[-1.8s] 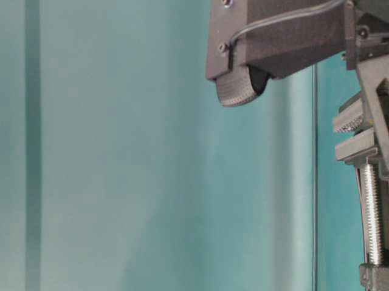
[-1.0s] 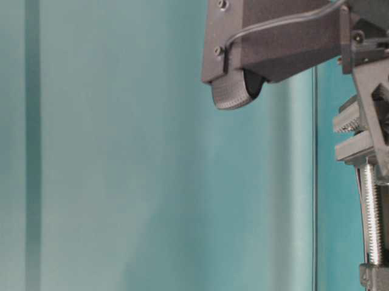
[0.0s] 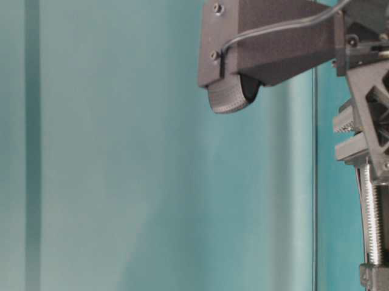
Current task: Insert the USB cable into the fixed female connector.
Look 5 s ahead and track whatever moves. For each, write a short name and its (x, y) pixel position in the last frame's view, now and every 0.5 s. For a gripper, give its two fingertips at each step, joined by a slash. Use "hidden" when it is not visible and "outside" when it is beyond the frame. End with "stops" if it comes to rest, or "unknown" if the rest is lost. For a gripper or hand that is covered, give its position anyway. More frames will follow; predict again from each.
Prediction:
right gripper: (383, 111)/(385, 126) (383, 111)/(385, 126) (383, 110)/(385, 126) (384, 110)/(385, 127) (383, 104)/(386, 139) (376, 101)/(380, 142) (370, 82)/(377, 111) (366, 60)/(375, 72) (362, 38)/(373, 33) outside outside

